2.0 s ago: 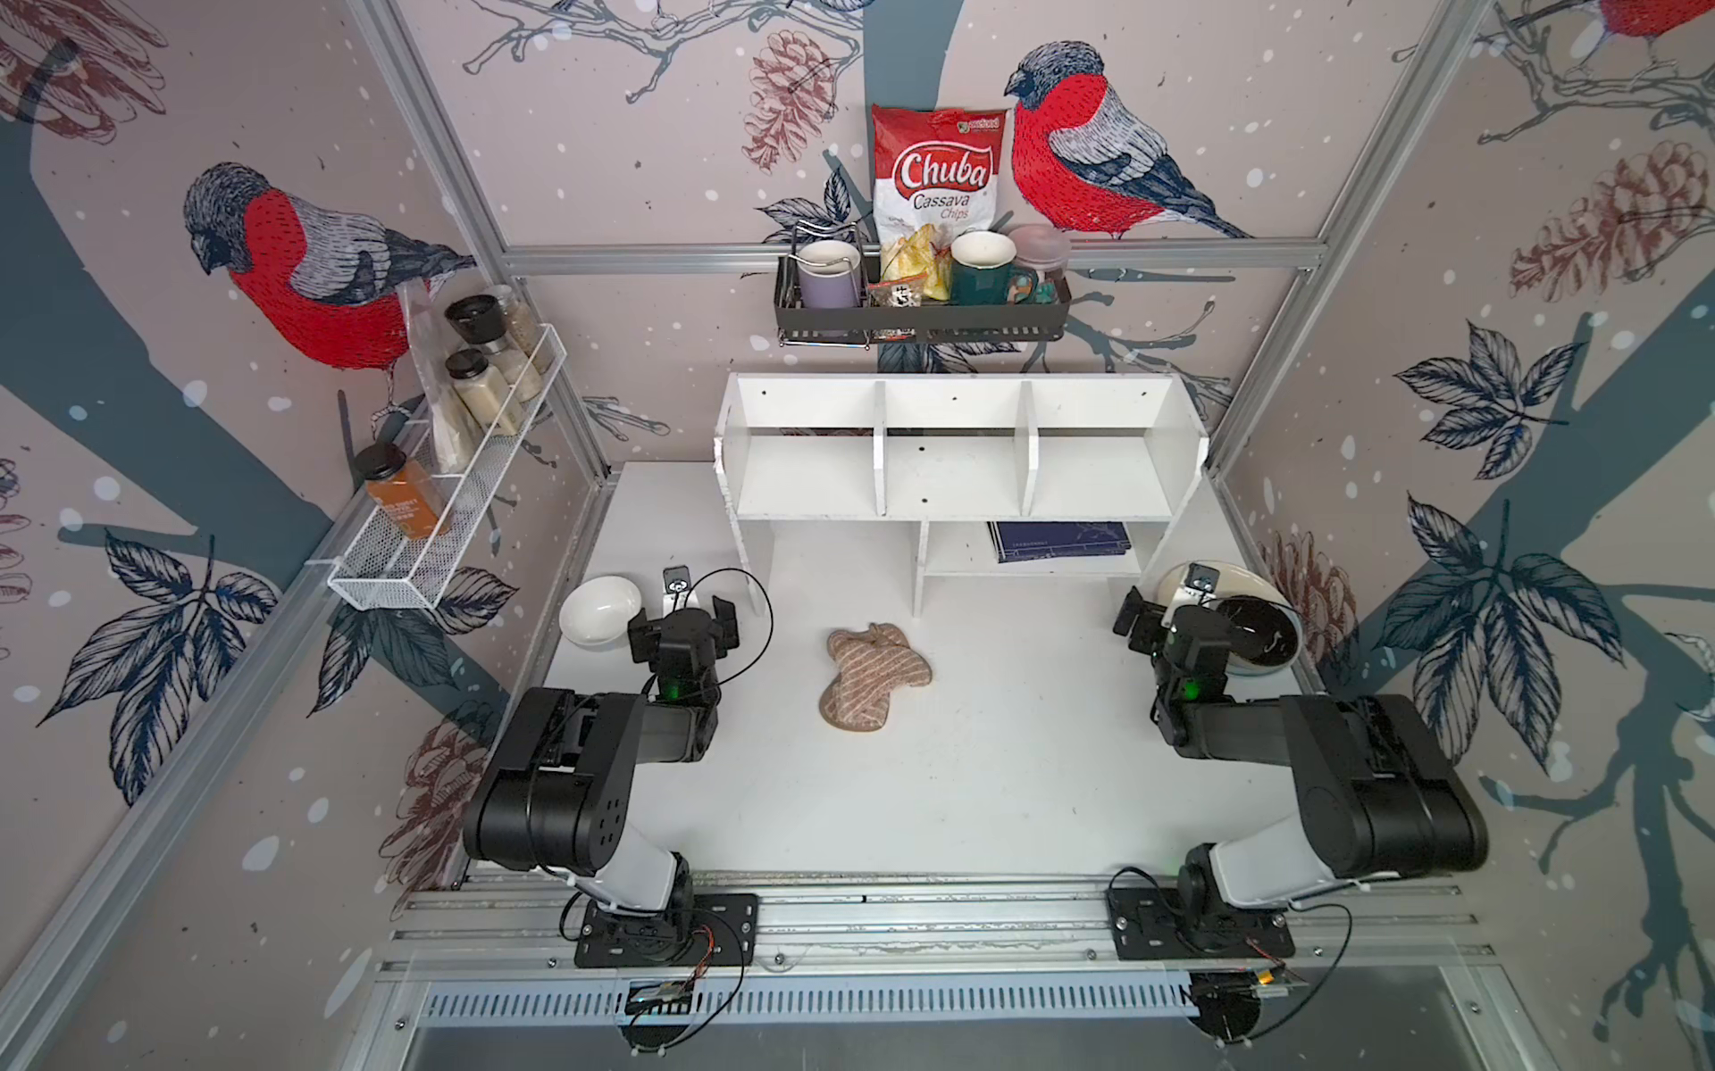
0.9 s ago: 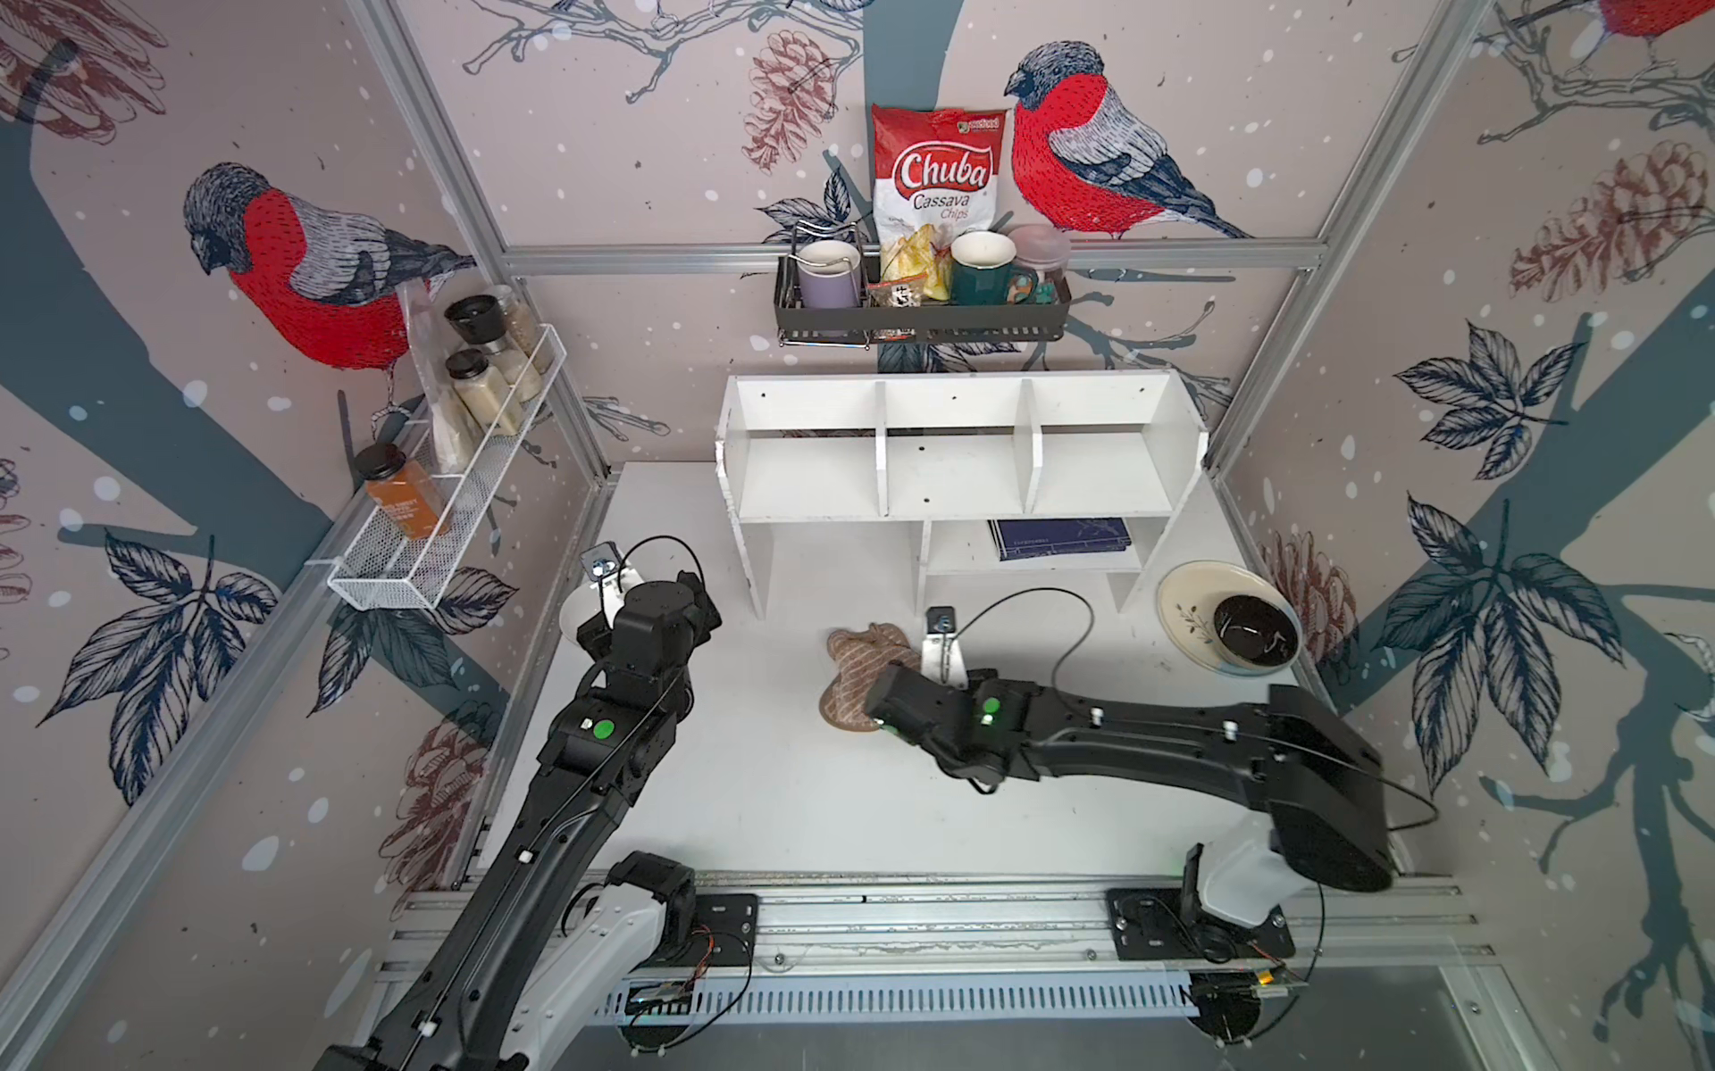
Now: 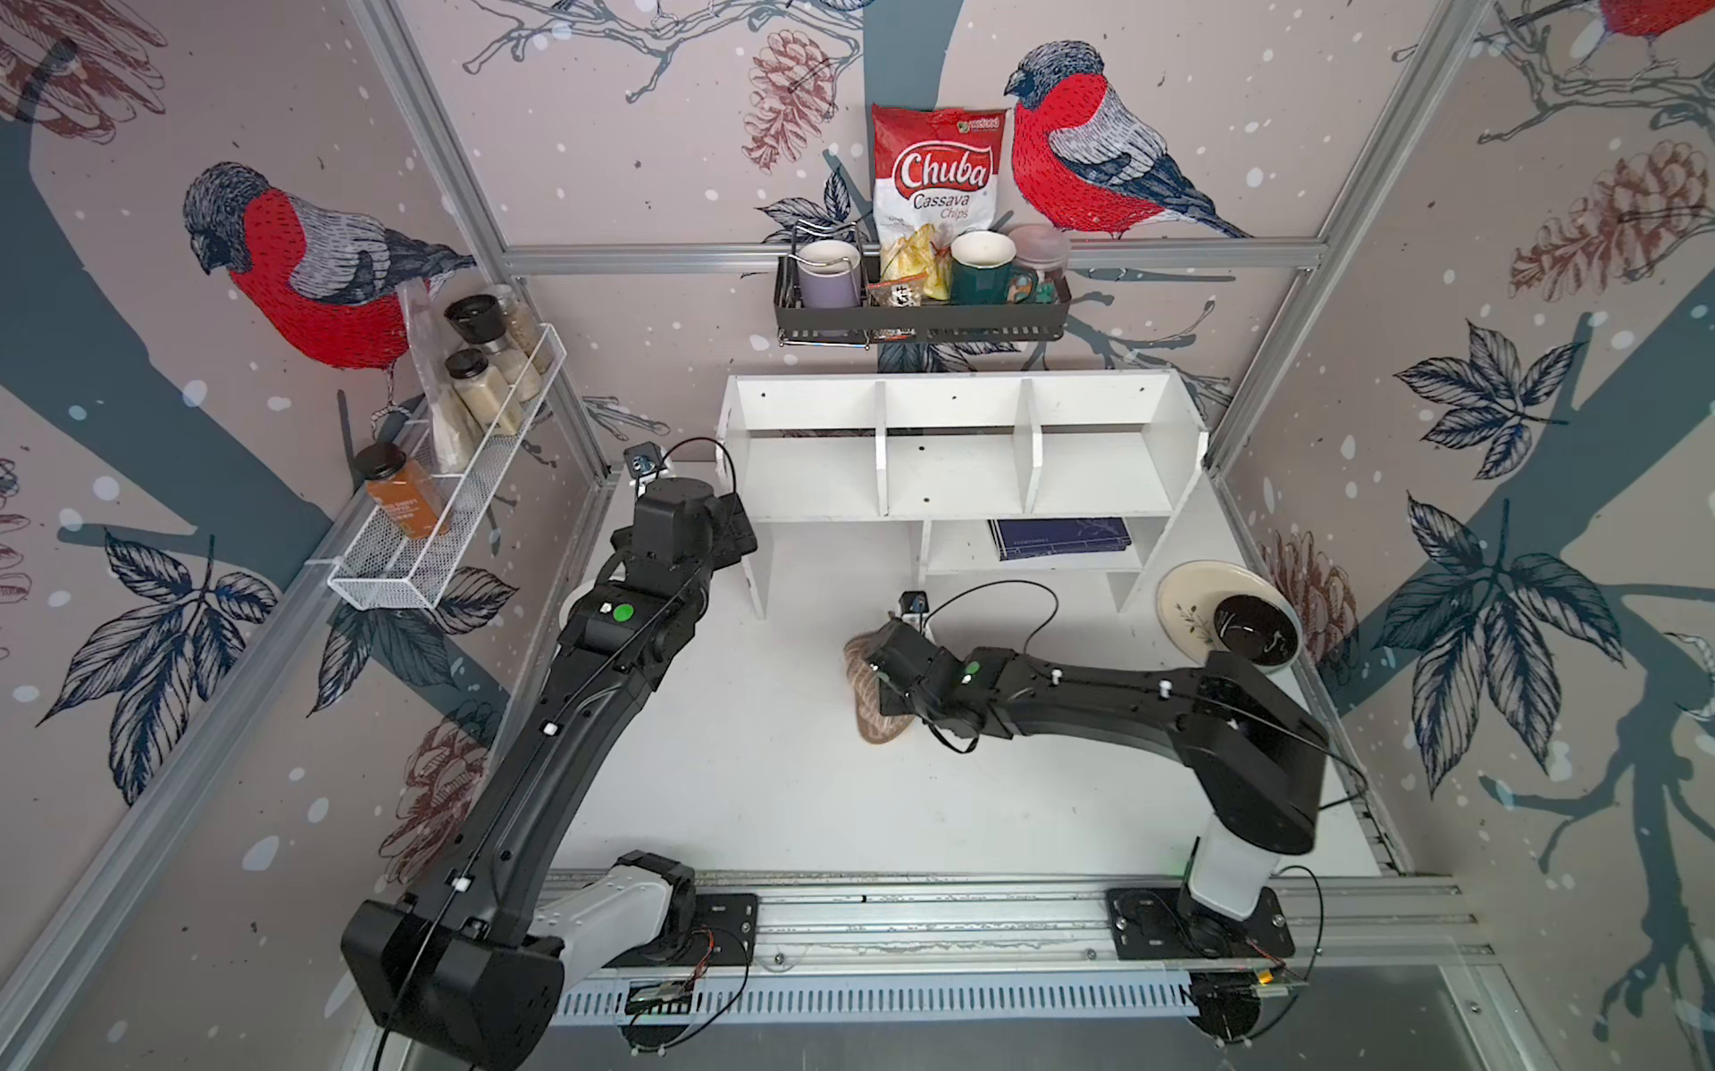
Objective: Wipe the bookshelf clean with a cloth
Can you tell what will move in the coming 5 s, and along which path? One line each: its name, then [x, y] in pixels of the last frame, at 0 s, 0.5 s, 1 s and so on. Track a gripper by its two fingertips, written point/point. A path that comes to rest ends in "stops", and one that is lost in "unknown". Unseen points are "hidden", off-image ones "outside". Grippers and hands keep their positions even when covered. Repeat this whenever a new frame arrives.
brown striped cloth: [882, 683] [930, 552] [925, 594] [1085, 535] [998, 540] [1069, 534] [1121, 582] [1158, 554] [1125, 593] [977, 601] [1004, 579]
robot's left gripper: [653, 525]/[727, 500] [700, 482]/[734, 473] [723, 474]/[730, 473] stops
robot's right gripper: [896, 673]/[899, 672] [956, 539]/[958, 540] [942, 574]/[945, 574] [1114, 524]/[1115, 525] [1028, 525]/[1030, 526] [1061, 516]/[1063, 517] [1179, 560]/[1181, 561] [1193, 522]/[1195, 523] [1152, 592]/[1154, 592] [989, 577]/[990, 577] [1077, 568]/[1079, 568]

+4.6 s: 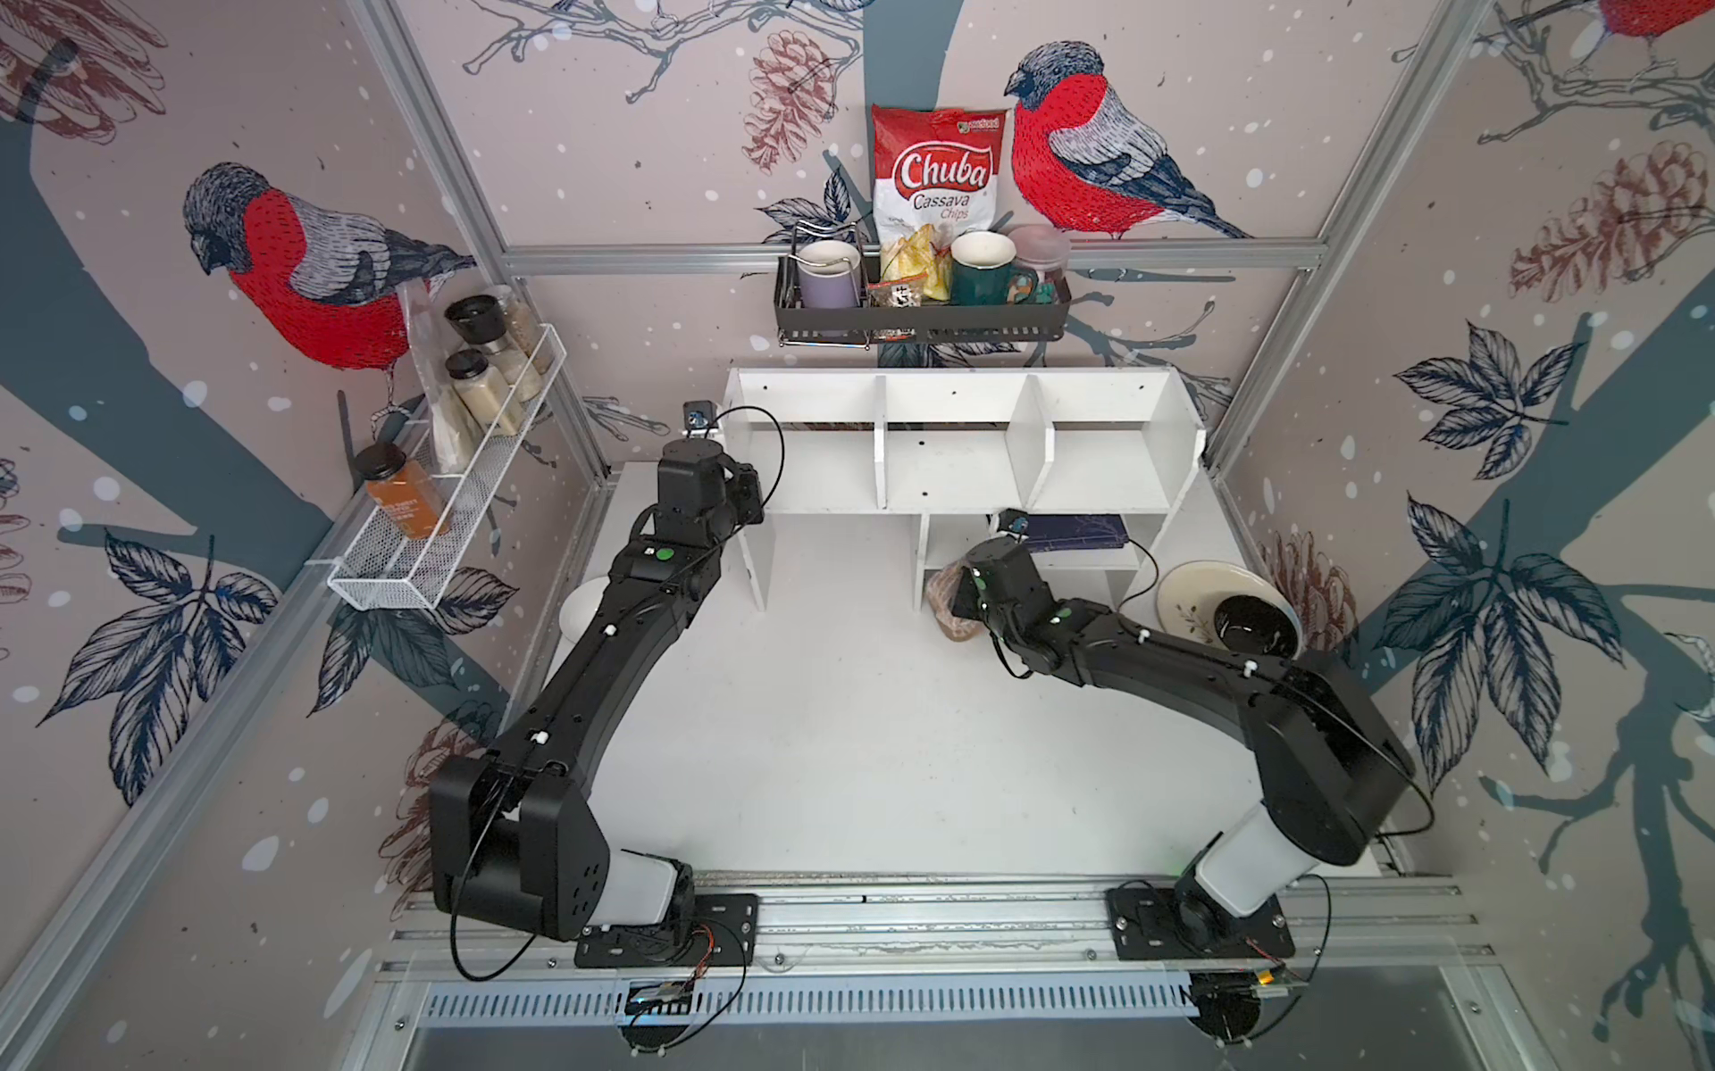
brown striped cloth: [954, 600] [1002, 578] [985, 568] [939, 544] [933, 580] [994, 539] [1122, 565] [1121, 596] [1090, 547] [913, 534] [988, 525]
robot's right gripper: [971, 574]/[973, 574] [1106, 572]/[1107, 573] [1035, 567]/[1036, 567] [941, 505]/[943, 505] [945, 597]/[947, 598] [979, 516]/[980, 517] [1202, 541]/[1204, 542] [1143, 580]/[1144, 581] [1116, 526]/[1117, 527] [903, 514]/[905, 514] [1014, 507]/[1016, 507]

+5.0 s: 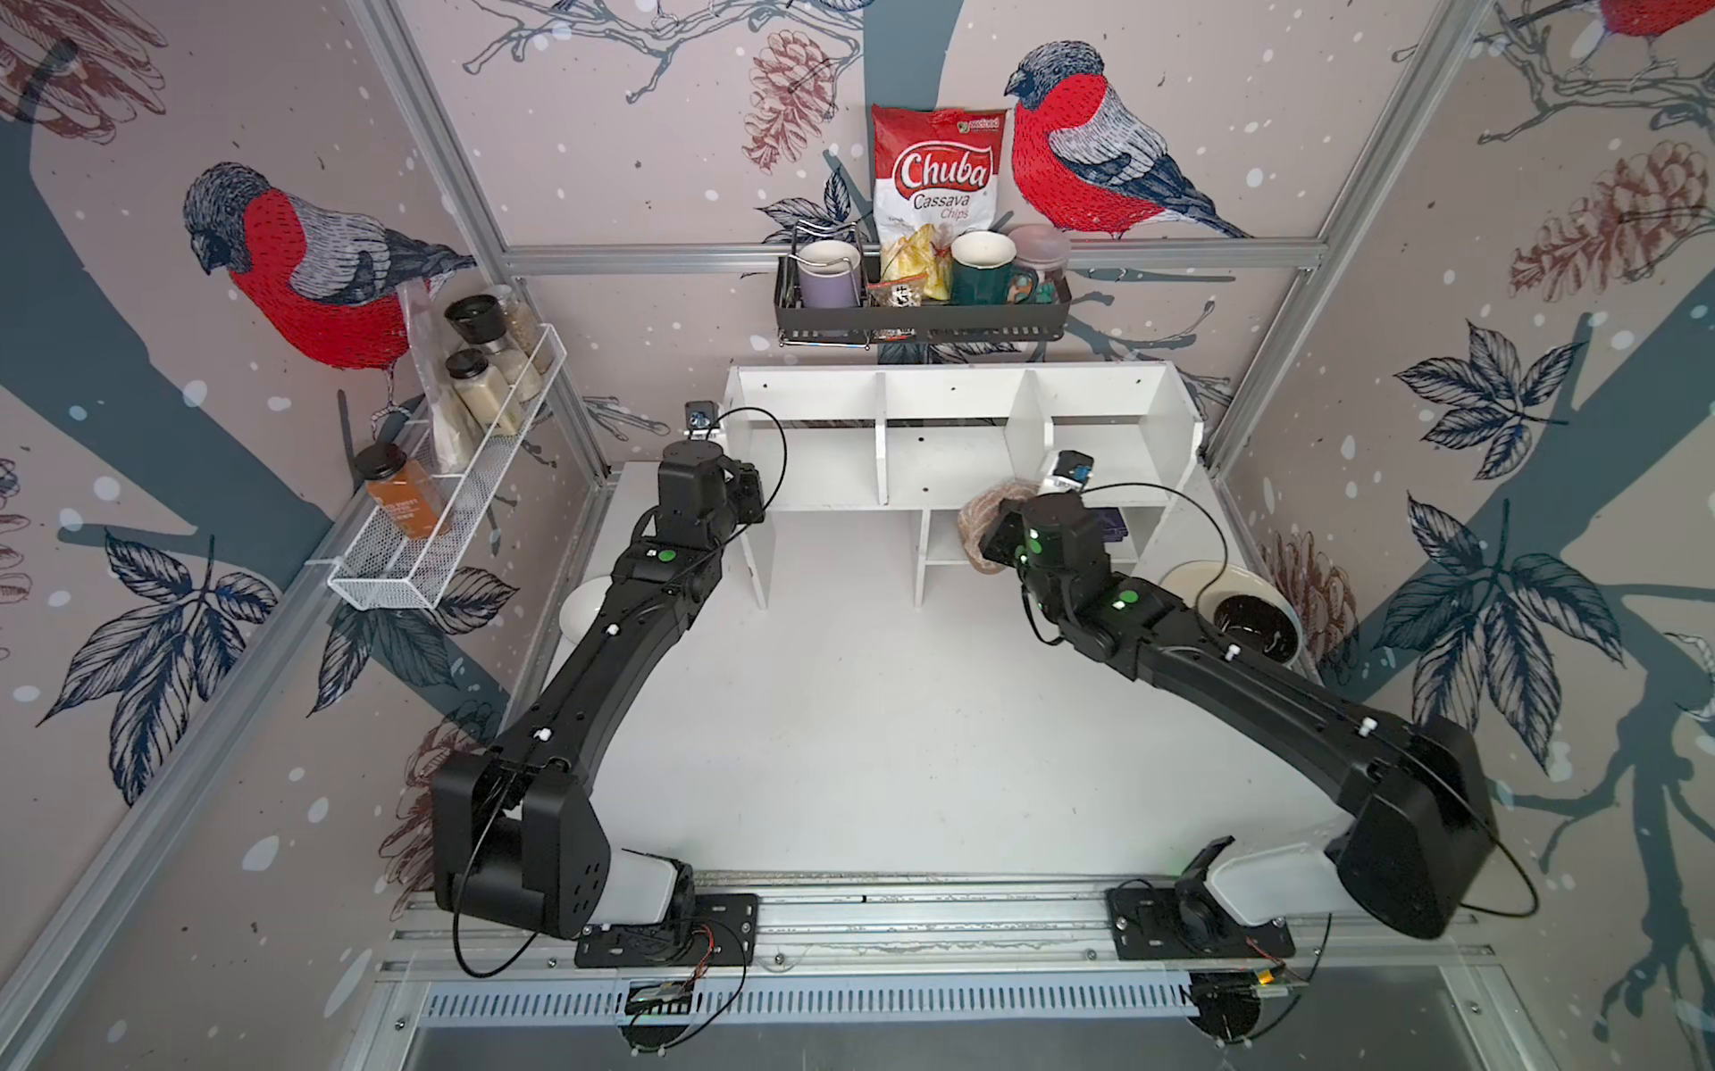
brown striped cloth: [994, 525] [799, 522] [766, 576] [774, 578] [780, 624] [943, 525] [1099, 474] [1080, 487] [1077, 466] [1112, 412] [1085, 450]
robot's right gripper: [1003, 505]/[1004, 505] [801, 495]/[803, 495] [757, 559]/[759, 559] [748, 530]/[750, 530] [785, 609]/[786, 609] [966, 513]/[968, 514] [1120, 454]/[1121, 455] [1087, 477]/[1131, 494] [1086, 450]/[1089, 451] [1139, 401]/[1141, 402] [1085, 467]/[1087, 467]

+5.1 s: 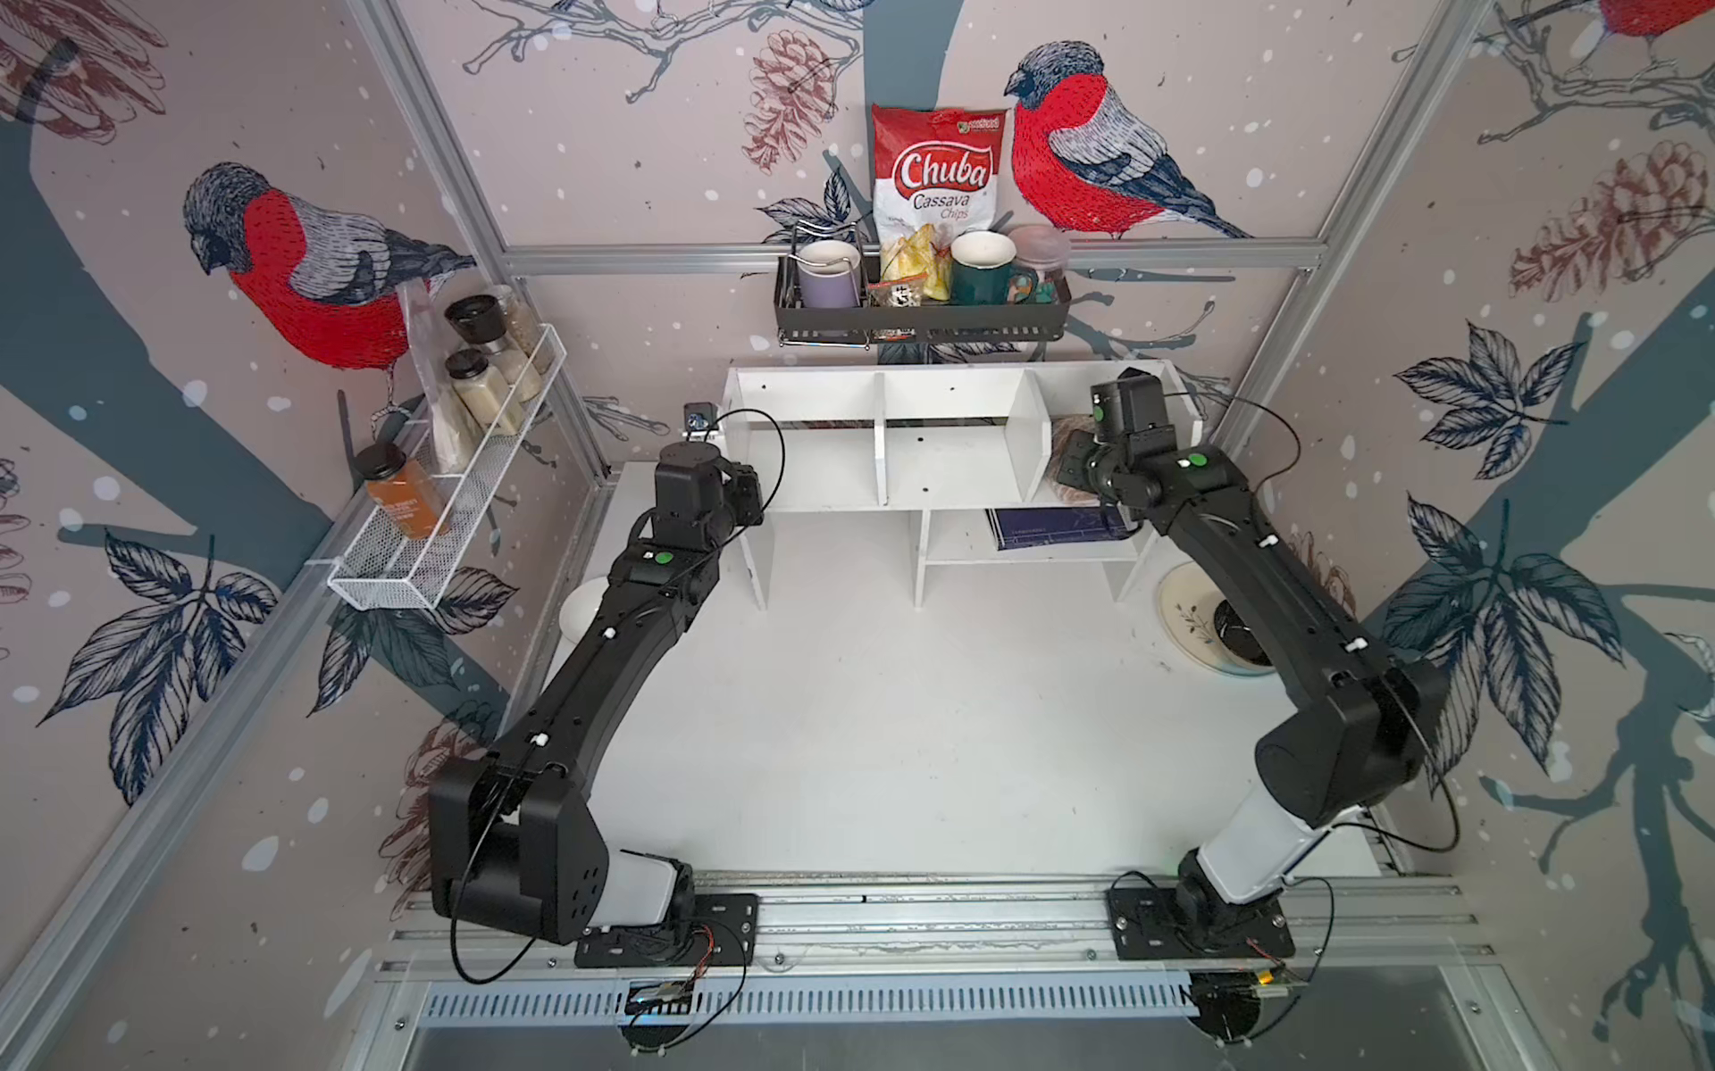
brown striped cloth: [1080, 458] [1091, 455] [1103, 452] [1094, 440] [1004, 390] [935, 448] [951, 454] [926, 466] [919, 437] [924, 431] [936, 439]
robot's right gripper: [1082, 459]/[1084, 459] [1124, 437]/[1125, 438] [1080, 438]/[1081, 438] [1137, 429]/[1138, 429] [1025, 367]/[1027, 367] [951, 461]/[953, 461] [962, 440]/[964, 440] [974, 484]/[975, 484] [971, 404]/[972, 404] [958, 462]/[960, 462] [980, 420]/[982, 421]

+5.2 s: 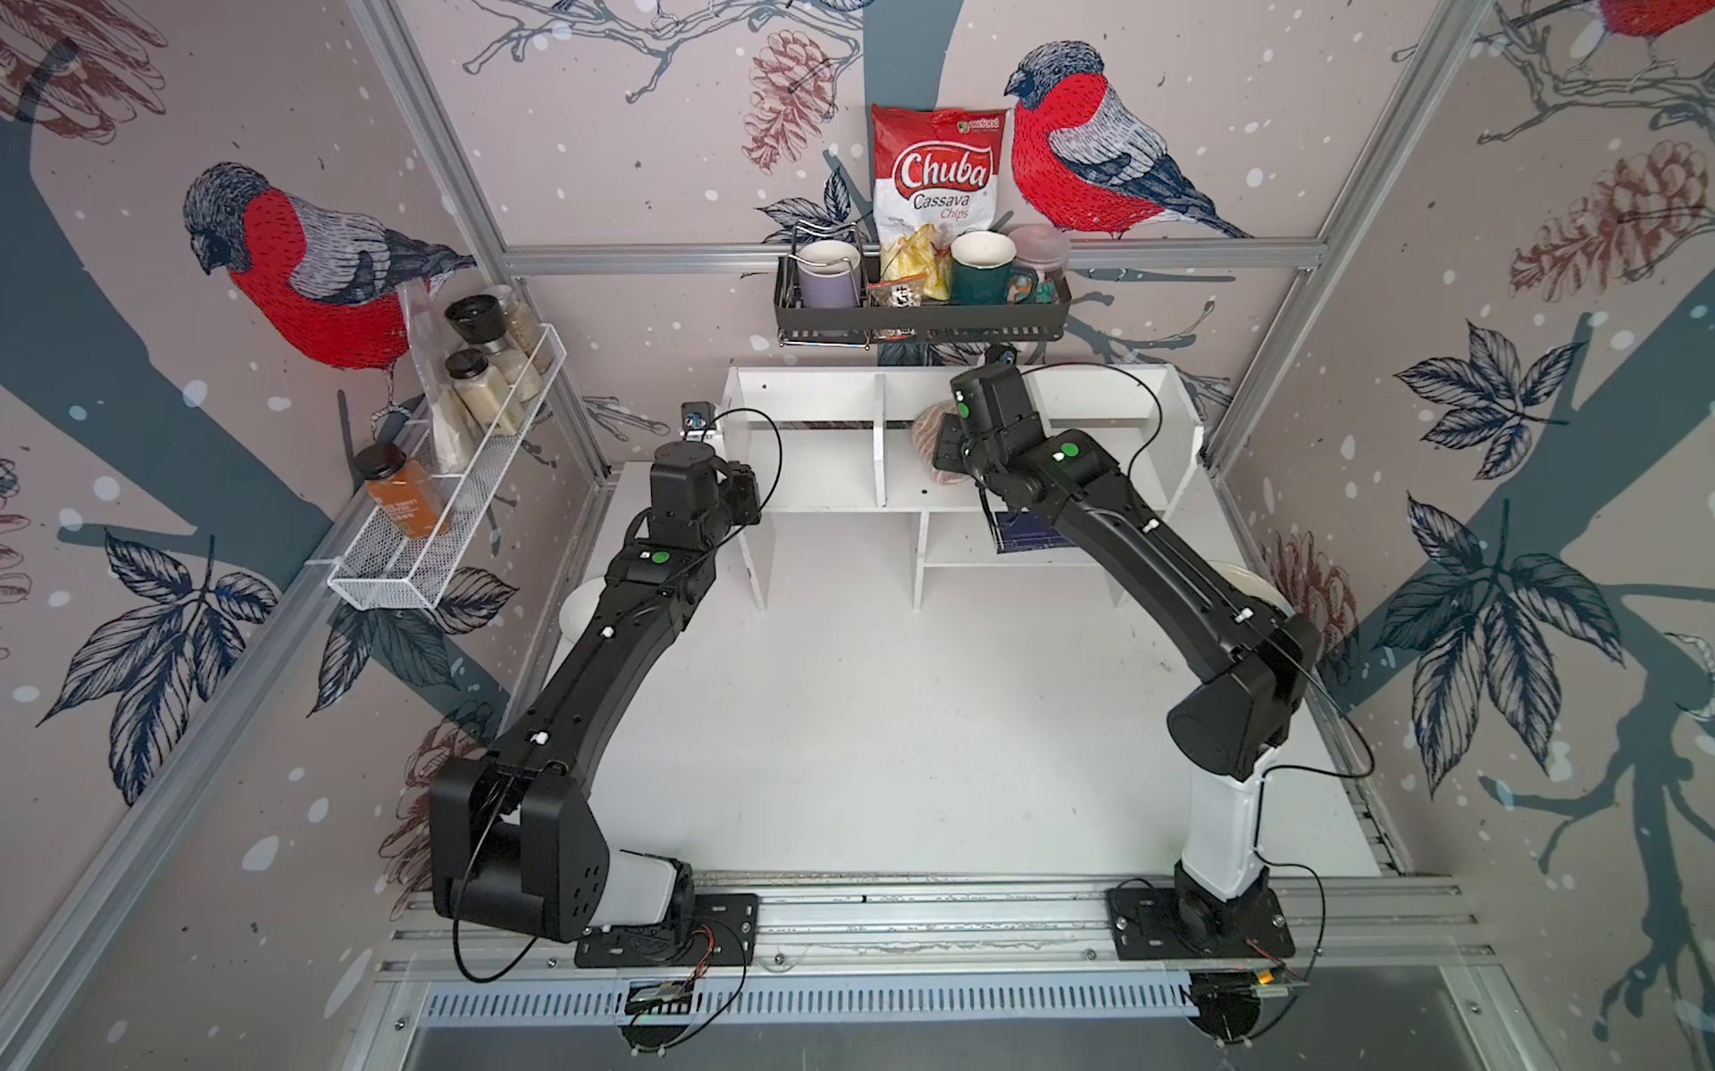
brown striped cloth: [941, 442] [973, 458] [930, 466] [954, 450] [895, 446] [829, 451] [788, 486] [801, 542] [813, 585] [826, 628] [831, 645]
robot's left gripper: [730, 466]/[738, 466] [731, 466]/[739, 466] [731, 466]/[739, 465] [725, 477]/[733, 477] [713, 504]/[722, 504] [717, 494]/[725, 493] [716, 493]/[724, 492] [716, 491]/[724, 491] [661, 513]/[721, 500] [698, 614]/[744, 606] [797, 635]/[844, 631]
robot's right gripper: [960, 433]/[961, 433] [999, 460]/[1001, 461] [953, 469]/[954, 470] [972, 450]/[974, 450] [882, 441]/[884, 440] [836, 455]/[837, 455] [803, 476]/[813, 474] [790, 485]/[864, 465] [1082, 465]/[1161, 475] [1192, 455]/[1248, 486] [1163, 465]/[1201, 484]

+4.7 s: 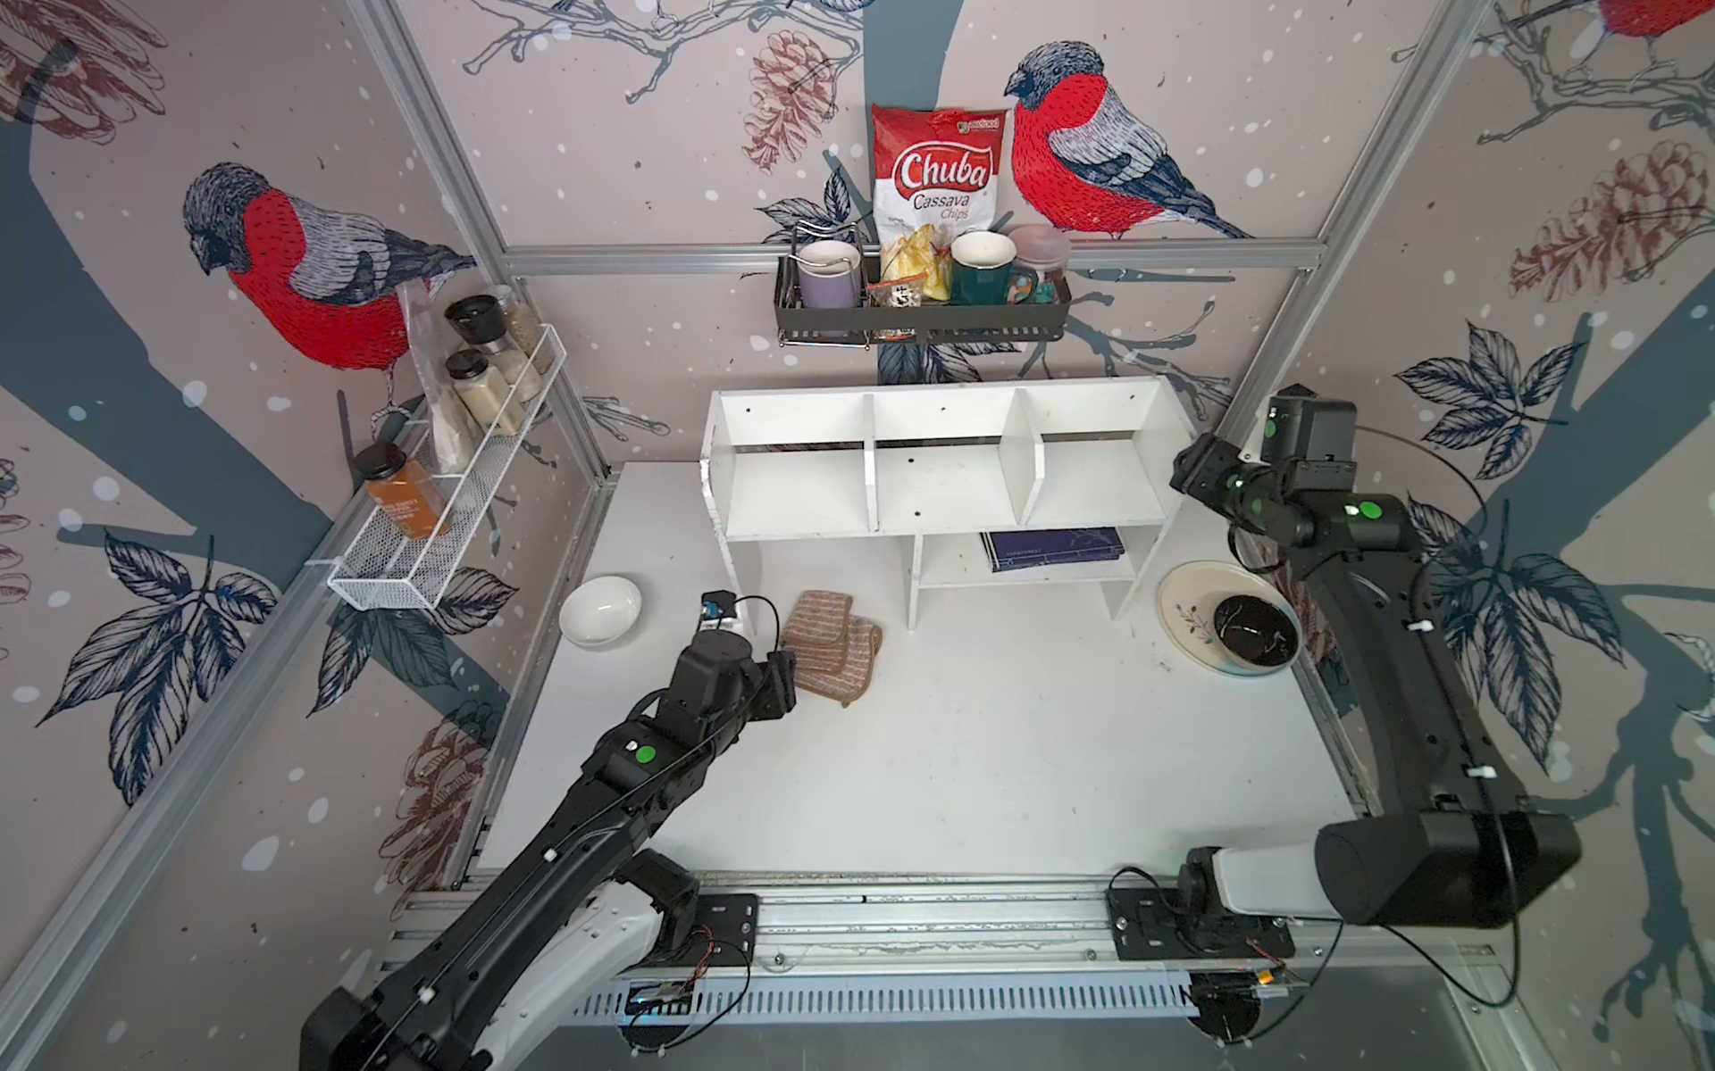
brown striped cloth: [831, 645] [832, 644] [837, 619] [841, 550] [830, 460] [824, 468] [820, 467] [815, 466] [809, 430] [790, 453] [822, 474]
robot's left gripper: [745, 659]/[790, 654] [804, 632]/[853, 628] [835, 656]/[838, 655] [795, 532]/[798, 532] [798, 485]/[802, 485] [777, 452]/[780, 452] [796, 425]/[799, 424] [793, 478]/[796, 478] [839, 435]/[843, 436] [758, 458]/[762, 458] [808, 508]/[812, 508]
robot's right gripper: [1179, 459]/[1225, 484] [1154, 467]/[1187, 481] [1161, 473]/[1184, 483] [1173, 483]/[1179, 484] stops

